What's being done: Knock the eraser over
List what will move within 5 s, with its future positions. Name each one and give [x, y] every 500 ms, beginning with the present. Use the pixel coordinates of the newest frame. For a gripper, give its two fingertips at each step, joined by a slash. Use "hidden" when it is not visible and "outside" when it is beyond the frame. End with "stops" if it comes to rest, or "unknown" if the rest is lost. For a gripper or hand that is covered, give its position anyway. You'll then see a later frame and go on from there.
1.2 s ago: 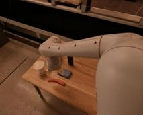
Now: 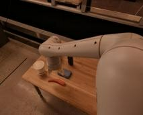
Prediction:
robot's right gripper: [49, 76]/[63, 74] [49, 76]/[63, 74] [49, 76]/[63, 74] [49, 76]/[63, 74] [50, 74]/[64, 73] [56, 66]/[68, 68] [67, 65]/[72, 67] [73, 64]/[74, 64] [68, 62]/[69, 62] [70, 61]/[71, 61] [78, 54]/[79, 54]

